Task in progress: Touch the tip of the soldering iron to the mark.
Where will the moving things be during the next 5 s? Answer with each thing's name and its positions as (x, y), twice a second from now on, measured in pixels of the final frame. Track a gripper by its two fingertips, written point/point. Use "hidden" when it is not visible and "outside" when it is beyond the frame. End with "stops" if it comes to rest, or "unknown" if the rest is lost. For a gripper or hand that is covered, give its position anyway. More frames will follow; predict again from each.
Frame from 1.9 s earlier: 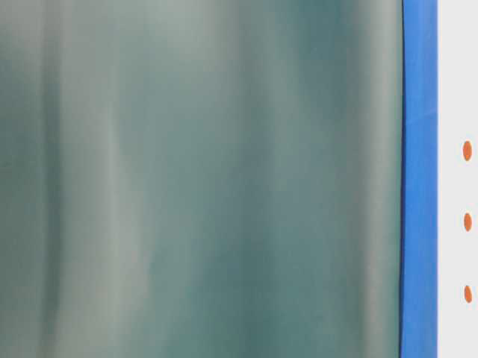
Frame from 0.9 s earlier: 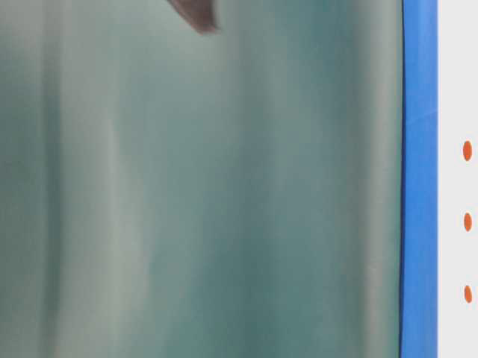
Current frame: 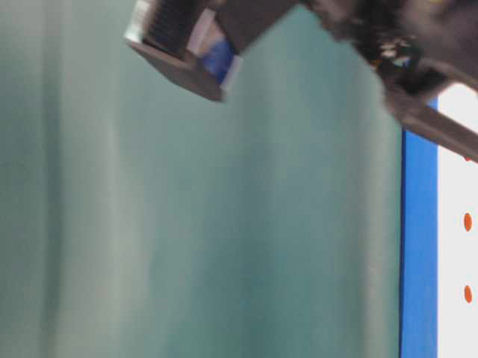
red-handled soldering iron: hidden hidden hidden hidden hidden (391, 209) (375, 204) (346, 195) (321, 185) (341, 154) (347, 145)
black robot gripper: (477, 112)/(477, 160) outside outside outside outside (424, 164)/(411, 173) (404, 164)/(392, 172) (368, 165)/(359, 170) (336, 164)/(329, 167) (353, 130)/(347, 135) (358, 121)/(352, 125)

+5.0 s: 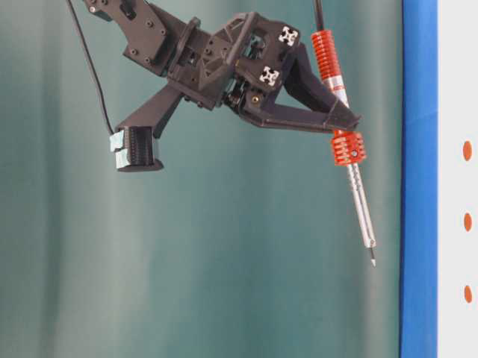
red-handled soldering iron: (347, 145) (347, 145) (369, 152) (409, 170) (434, 176) (438, 176) (438, 176) (426, 176) (354, 172) (337, 153) (329, 118)
black robot gripper: (358, 121)/(352, 125) (358, 121)/(352, 125) (380, 128)/(373, 132) (421, 146)/(414, 150) (446, 152)/(439, 156) (450, 152)/(444, 157) (450, 152)/(444, 157) (438, 152)/(431, 156) (368, 149)/(361, 152) (350, 129)/(343, 133) (341, 94)/(334, 99)

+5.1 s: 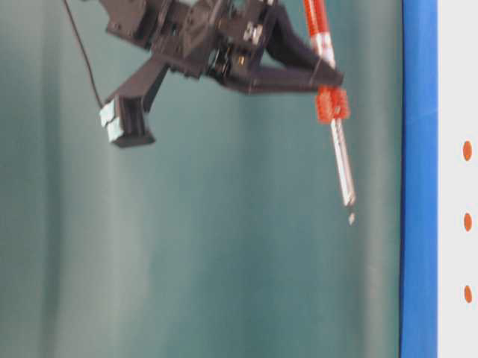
red-handled soldering iron: (332, 101) (332, 93) (333, 85) (334, 82) (358, 87) (412, 95) (434, 104) (434, 104) (434, 104) (434, 104) (427, 104)
black robot gripper: (344, 77)/(337, 81) (344, 68)/(337, 73) (345, 59)/(338, 64) (346, 56)/(339, 61) (370, 61)/(363, 66) (423, 70)/(416, 74) (447, 77)/(440, 82) (447, 77)/(440, 82) (447, 76)/(440, 81) (446, 76)/(440, 81) (439, 77)/(432, 82)

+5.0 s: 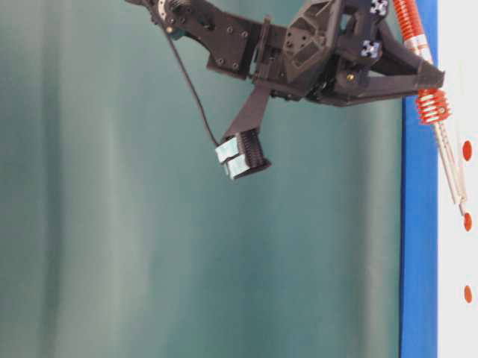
red-handled soldering iron: (432, 104) (333, 110) (314, 106) (320, 44) (319, 20) (349, 26) (379, 33) (408, 39) (432, 31) stops
black robot gripper: (444, 77)/(437, 82) (346, 85)/(339, 90) (327, 81)/(320, 86) (332, 16)/(325, 20) (330, 0)/(323, 0) (359, 3)/(352, 5) (388, 6)/(381, 10) (417, 9)/(410, 14) (441, 2)/(435, 7) stops

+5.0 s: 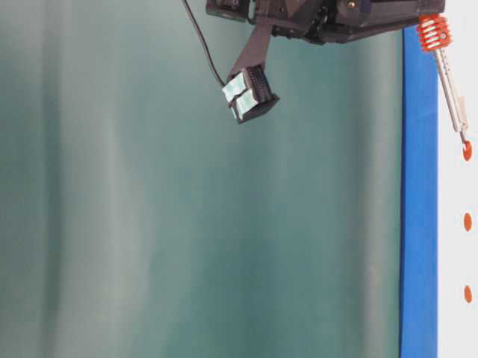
red-handled soldering iron: (435, 34) (435, 34) (393, 35) (350, 37) (308, 38) (317, 18) (350, 0) (390, 30) (425, 116) (471, 225) hidden
black robot gripper: (444, 4)/(438, 9) (446, 4)/(439, 9) (405, 5)/(398, 10) (364, 7)/(357, 12) (323, 9)/(316, 13) outside outside outside (450, 61)/(440, 69) (474, 173)/(473, 180) outside

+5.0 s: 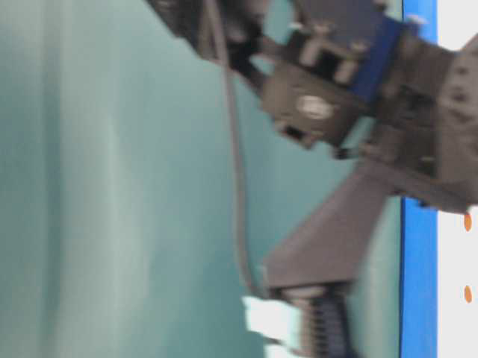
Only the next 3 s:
black robot gripper: outside outside outside outside (477, 170)/(477, 173) (401, 203)/(396, 206) (320, 126)/(315, 130)

